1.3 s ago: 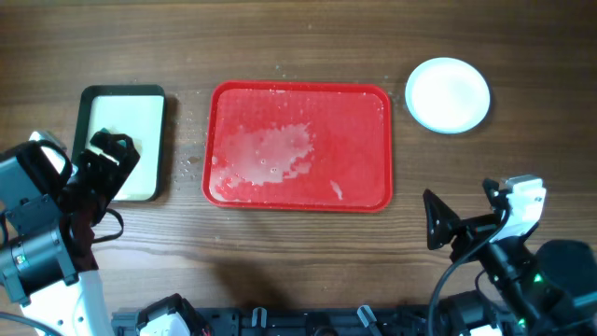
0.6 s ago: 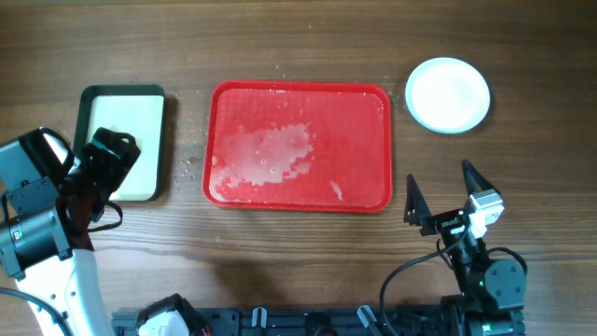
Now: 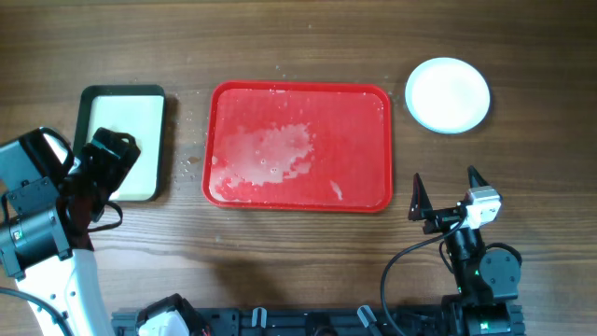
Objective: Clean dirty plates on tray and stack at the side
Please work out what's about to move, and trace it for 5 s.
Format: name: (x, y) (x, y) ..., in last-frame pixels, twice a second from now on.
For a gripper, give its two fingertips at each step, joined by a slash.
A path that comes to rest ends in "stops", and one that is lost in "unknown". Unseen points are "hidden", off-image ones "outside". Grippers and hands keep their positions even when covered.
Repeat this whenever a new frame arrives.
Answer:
robot's left gripper: (104, 181)/(131, 139) (104, 181)/(131, 139) (134, 187)/(172, 158) (155, 164)/(202, 166) (154, 167)/(199, 170) (152, 179)/(199, 175) (151, 177)/(202, 177) (157, 176)/(208, 178) stops

